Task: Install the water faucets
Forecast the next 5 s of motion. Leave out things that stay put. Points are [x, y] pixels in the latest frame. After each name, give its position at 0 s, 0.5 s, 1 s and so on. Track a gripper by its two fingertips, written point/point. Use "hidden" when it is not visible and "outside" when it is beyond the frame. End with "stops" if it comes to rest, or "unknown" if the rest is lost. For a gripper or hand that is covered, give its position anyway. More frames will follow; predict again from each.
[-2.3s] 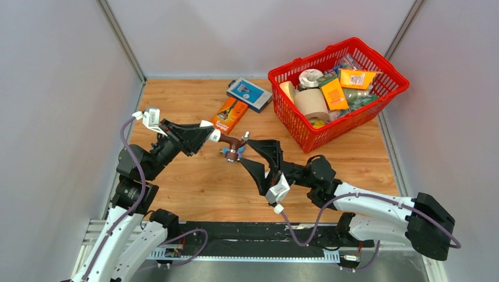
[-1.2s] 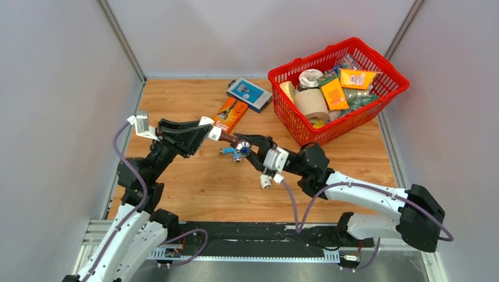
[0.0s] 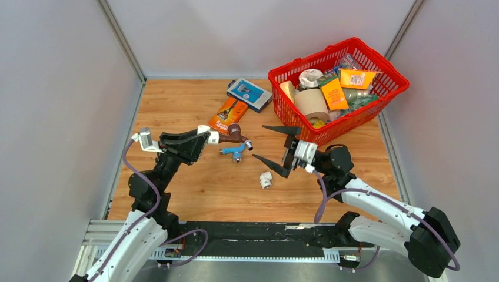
brown faucet: [235, 137] [239, 142] [240, 142] [235, 131] [226, 129] [229, 138] [233, 143] [234, 149] [235, 154] [237, 148] [238, 138]
robot's left gripper: [205, 127]/[208, 130] [211, 128]/[212, 131] [210, 126]/[211, 131] [207, 126]/[212, 134] [205, 131]/[212, 138] [202, 130]/[208, 135] [204, 130]/[209, 133] [209, 129]/[213, 132] [213, 128]/[216, 129] [207, 129]/[211, 134] [210, 133]/[214, 141]
robot's right gripper: [253, 153]/[262, 126] [241, 162]/[246, 136] [233, 149]/[236, 131] [233, 137]/[233, 132] [226, 135]/[226, 136] [234, 137]/[239, 125] [245, 157]/[252, 131] [234, 162]/[239, 141] [228, 155]/[231, 144] [228, 153]/[229, 143] [235, 144]/[234, 140]

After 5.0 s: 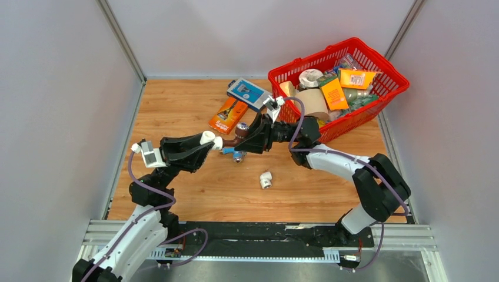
brown faucet: [238, 139] [236, 142] [235, 139] [237, 139] [238, 137] [238, 133] [234, 136] [219, 141] [198, 138] [192, 134] [192, 136]
white elbow pipe fitting: [211, 141] [210, 142] [208, 135] [212, 134] [212, 132] [212, 129] [209, 130] [201, 131] [181, 131] [177, 138] [176, 147]
robot's left gripper: [210, 133]/[214, 141] [208, 136]/[211, 143] [204, 126]/[207, 129] [210, 128]/[212, 128] [212, 128]/[214, 129] [209, 125]/[211, 124] [207, 125]/[209, 125] [197, 126]/[203, 125] [173, 130]/[178, 126] [164, 136]/[171, 128] [147, 136]/[157, 126]
robot's right gripper: [235, 144]/[234, 140] [247, 128]/[254, 108] [245, 161]/[251, 134] [240, 153]/[248, 132] [236, 146]/[242, 130] [234, 135]/[238, 125] [231, 139]/[236, 125] [236, 155]/[247, 129] [272, 143]/[296, 130] [316, 139]/[341, 138] [332, 140]/[357, 144]

